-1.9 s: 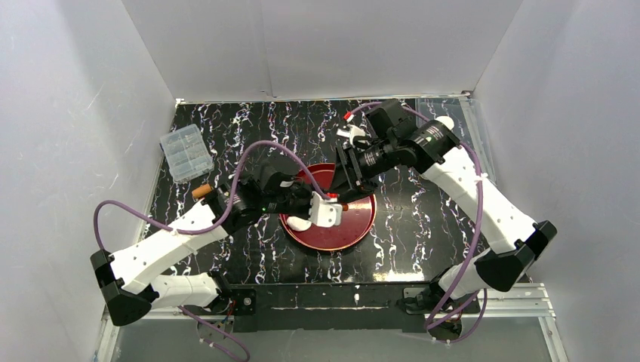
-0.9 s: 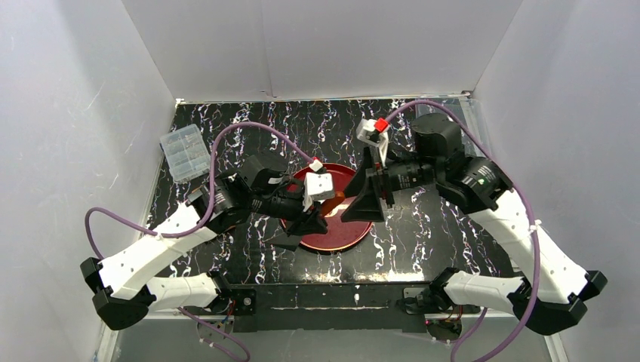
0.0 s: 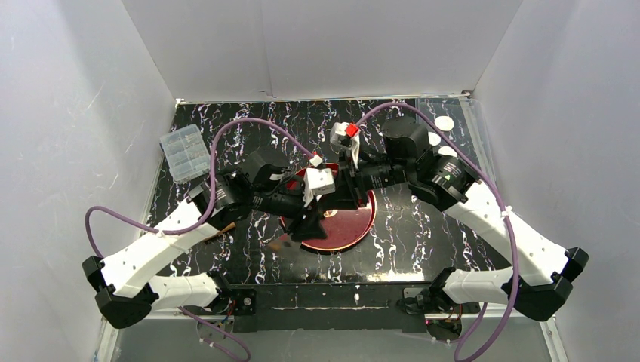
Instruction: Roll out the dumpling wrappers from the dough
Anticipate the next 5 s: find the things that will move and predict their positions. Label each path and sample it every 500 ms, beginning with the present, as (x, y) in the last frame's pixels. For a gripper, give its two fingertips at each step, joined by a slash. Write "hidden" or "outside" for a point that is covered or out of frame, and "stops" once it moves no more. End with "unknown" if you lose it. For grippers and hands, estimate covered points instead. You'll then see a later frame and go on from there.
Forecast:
metal scraper with wooden handle: (305, 222) (336, 201) (341, 188) (339, 183) (346, 183) (354, 183) (336, 181) (329, 180) (330, 182) (337, 184) (353, 189)
small white dough scrap: hidden (321, 199) (321, 199) (321, 199) (321, 199) (320, 198) (320, 198) (320, 198) (323, 199) (330, 199) (345, 199)
left gripper: (326, 237)/(322, 209) (295, 205)/(312, 191) (281, 186)/(292, 182) (279, 189)/(289, 187) (278, 194)/(288, 191) stops
right gripper: (327, 207)/(329, 196) (357, 184)/(354, 179) (363, 176)/(358, 171) (358, 172)/(353, 167) (361, 173)/(356, 169) (367, 172)/(361, 168) (349, 170)/(343, 167) (341, 171)/(335, 168) (342, 173)/(336, 170) (349, 177)/(343, 174) (364, 182)/(358, 179)

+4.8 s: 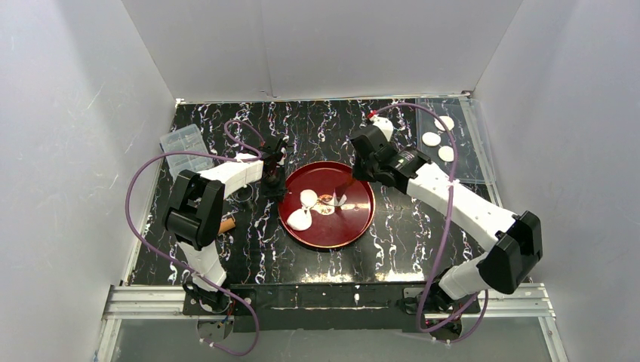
metal scraper with wooden handle: (346, 186) (367, 194) (340, 189) (319, 191) (314, 192) (312, 191) (309, 192) (309, 195) (318, 204) (329, 215) (329, 207)
large white dough lump: (299, 219) (299, 219) (299, 219) (301, 220) (301, 220) (301, 220) (301, 220) (302, 221) (306, 228) (312, 234) (314, 234)
small white dough scrap: (339, 200) (356, 198) (347, 194) stops
right gripper: (358, 180)/(352, 176) (377, 187)/(370, 184) (352, 181)/(346, 177) (331, 180)/(325, 177) (324, 182)/(318, 179) (319, 183)/(312, 181) (314, 184)/(306, 182) (312, 187)/(304, 185) (321, 198)/(313, 196) (332, 209)/(324, 207) (333, 203)/(325, 202)

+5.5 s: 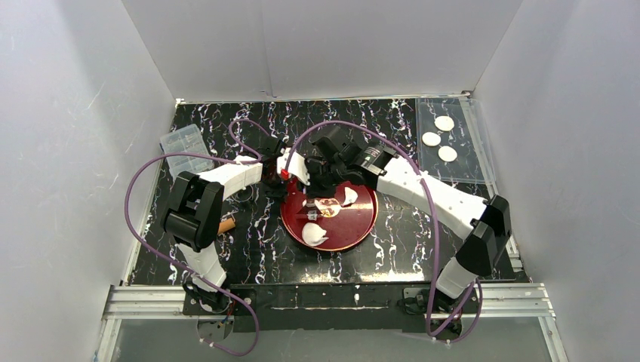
metal scraper with wooden handle: (312, 202) (308, 201) (308, 201) (308, 200) (310, 201) (318, 207) (334, 212) (344, 203) (336, 190) (328, 178) (315, 177)
left gripper: (278, 196)/(288, 193) (278, 196)/(288, 193) (278, 196)/(288, 193) (278, 196)/(288, 193) (278, 196)/(288, 193) (278, 196)/(288, 193) (278, 196)/(288, 193) (278, 195)/(289, 193) (289, 195)/(307, 186) (301, 195)/(326, 179) (308, 191)/(331, 174)
right gripper: (316, 198)/(308, 196) (312, 198)/(304, 196) (312, 198)/(304, 196) (312, 197)/(304, 195) (314, 198)/(306, 196) (324, 203)/(316, 201) (339, 206)/(331, 205) (352, 193)/(344, 190) (352, 180)/(346, 176) (351, 169)/(348, 163) (345, 165)/(342, 158)

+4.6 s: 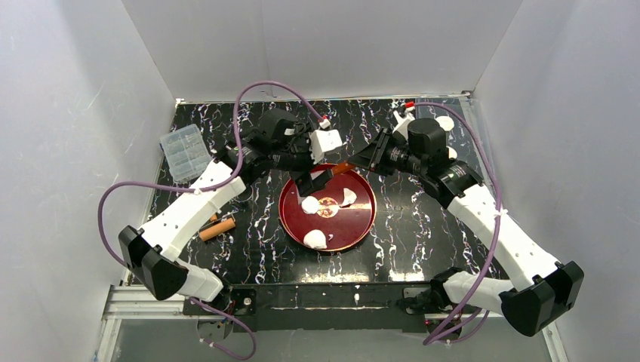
metal scraper with wooden handle: (326, 175) (313, 177) (310, 181) (308, 192) (305, 195) (303, 197) (301, 199) (301, 199) (307, 201) (312, 194) (313, 186)
left gripper: (304, 195)/(331, 177) (308, 190)/(330, 174) (309, 187)/(326, 175) (310, 197)/(324, 187) (309, 202)/(322, 190) (309, 206)/(319, 193) (308, 209)/(318, 195) (307, 209)/(319, 194) (304, 216)/(323, 192) (311, 215)/(316, 187) (323, 198)/(324, 182)
right gripper: (351, 166)/(348, 160) (343, 165)/(340, 158) (338, 168)/(336, 160) (341, 183)/(347, 170) (338, 192)/(342, 175) (336, 200)/(338, 179) (333, 204)/(335, 182) (332, 201)/(335, 183) (333, 204)/(336, 189) (331, 201)/(333, 191) (333, 197)/(334, 182)

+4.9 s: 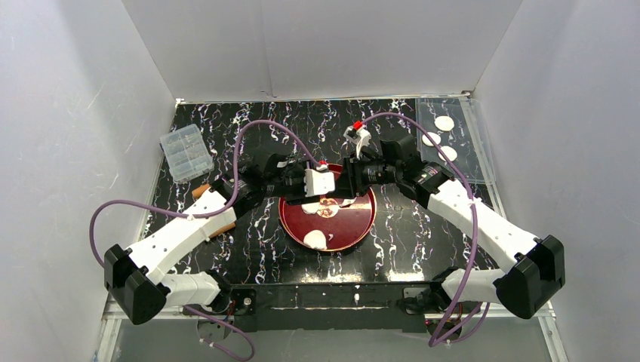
metal scraper with wooden handle: (313, 186) (313, 184) (311, 180) (311, 183) (310, 186) (311, 190) (313, 193) (315, 195) (322, 199) (334, 204) (346, 210)
left gripper: (323, 198)/(324, 182) (324, 195)/(325, 180) (323, 191)/(324, 178) (322, 193)/(324, 180) (319, 198)/(323, 185) (318, 199)/(322, 188) (315, 207)/(319, 181) (313, 215)/(317, 174) (305, 217)/(311, 175) (293, 209)/(301, 187) (280, 201)/(292, 199)
right gripper: (333, 197)/(334, 183) (335, 193)/(334, 179) (332, 184)/(327, 169) (334, 187)/(326, 172) (331, 193)/(322, 180) (324, 190)/(315, 184) (329, 195)/(321, 188) (333, 199)/(327, 193) (342, 205)/(338, 198) (355, 211)/(353, 203) (368, 217)/(368, 209)

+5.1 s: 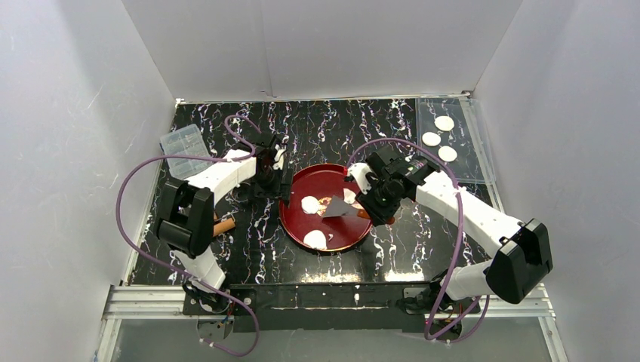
metal scraper with wooden handle: (350, 211) (345, 214) (345, 213) (341, 210) (333, 206) (325, 203) (324, 203) (322, 209) (329, 193) (341, 181) (335, 204)
round white dough piece: (311, 205) (311, 205) (310, 203) (306, 200) (300, 195) (296, 192) (296, 194) (293, 201) (290, 199) stops
right gripper: (372, 219)/(372, 211) (365, 224)/(366, 216) (363, 225)/(366, 218) (358, 223)/(362, 216) (349, 222)/(354, 215) (341, 219)/(346, 212) (338, 218)/(343, 211) (339, 225)/(344, 219) (348, 212)/(354, 205) (362, 203)/(368, 196) (358, 219)/(362, 211)

